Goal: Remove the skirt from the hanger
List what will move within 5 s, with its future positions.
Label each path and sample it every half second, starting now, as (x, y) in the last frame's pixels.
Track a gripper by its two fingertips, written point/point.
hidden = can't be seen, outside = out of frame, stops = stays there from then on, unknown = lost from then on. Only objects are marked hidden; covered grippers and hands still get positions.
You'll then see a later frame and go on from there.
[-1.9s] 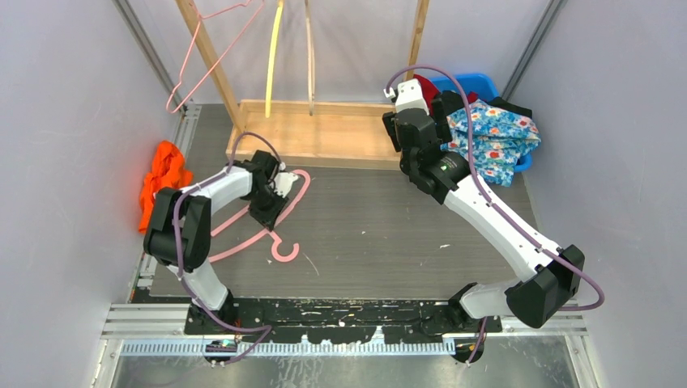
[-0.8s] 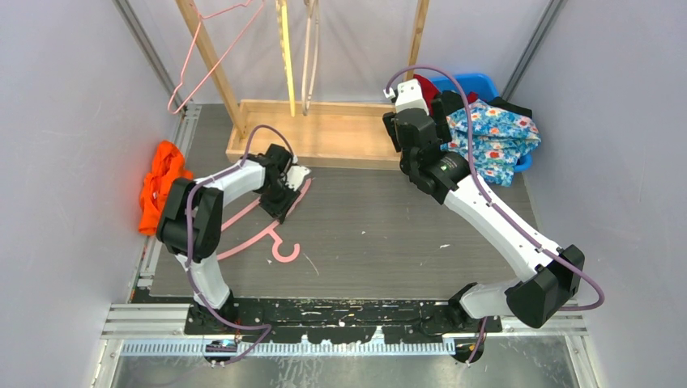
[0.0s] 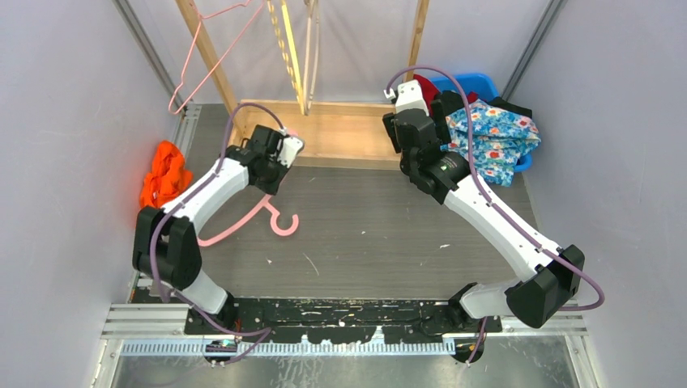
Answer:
pink plastic hanger: (248, 196) (240, 183) (234, 158) (232, 132) (238, 94) (235, 74) (219, 73) (220, 76) (218, 75) (218, 76) (233, 86)
robot's left gripper: (273, 190)/(274, 191) (260, 179)/(261, 180) (251, 169)/(252, 170) (242, 137)/(243, 138) (252, 92)/(253, 93) (242, 71)/(244, 71) (225, 71)/(227, 71) (224, 66)/(226, 65) (223, 61)/(225, 61) (227, 60)/(228, 60) (218, 113)/(229, 115)
robot's right gripper: (409, 130)/(438, 122) (407, 131)/(436, 123) (390, 142)/(415, 132) (372, 143)/(395, 132) (343, 153)/(364, 142) (316, 159)/(336, 146) (272, 151)/(290, 133) (252, 143)/(270, 123) (239, 133)/(255, 118) (244, 129)/(245, 128) (272, 136)/(274, 135)

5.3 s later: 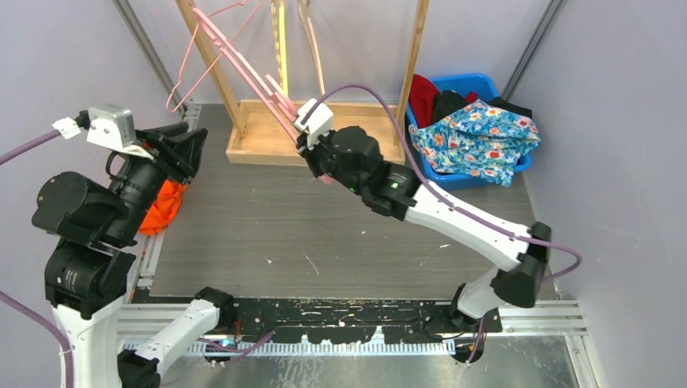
pink plastic hanger: (262, 94) (353, 81) (384, 82) (391, 62) (391, 39) (391, 36) (392, 33) (401, 36) (405, 39) stops
robot's left gripper: (193, 121)/(208, 124) (221, 116)/(232, 118) (221, 119)/(231, 121) (221, 120)/(231, 122) (213, 126)/(224, 128) (213, 131)/(224, 133) (212, 130)/(224, 132) (213, 132)/(225, 134) (214, 131)/(227, 134) (207, 130)/(248, 139) (226, 152)/(263, 158)
robot's right gripper: (298, 145)/(300, 143) (380, 125)/(382, 124) (401, 138)/(403, 137) (392, 88)/(394, 87) (386, 63)/(388, 62) (384, 67)/(386, 67) (384, 64)/(386, 65) (386, 70)/(396, 72) (394, 59)/(416, 63) (400, 63)/(437, 66) (425, 77)/(464, 77)

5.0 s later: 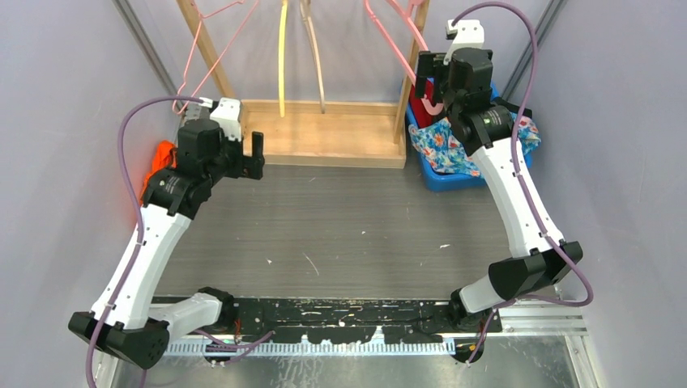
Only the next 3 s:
robot's left gripper: (227, 153)/(263, 159) (227, 167)/(262, 170) (226, 175)/(261, 179) (229, 174)/(263, 179) (240, 170)/(272, 176) (234, 153)/(267, 153) (215, 157)/(250, 152)
robot's right gripper: (424, 77)/(463, 77) (417, 68)/(457, 65) (450, 59)/(495, 60) (463, 121)/(498, 126) (443, 130)/(474, 133) (439, 125)/(469, 129) (439, 125)/(469, 128)

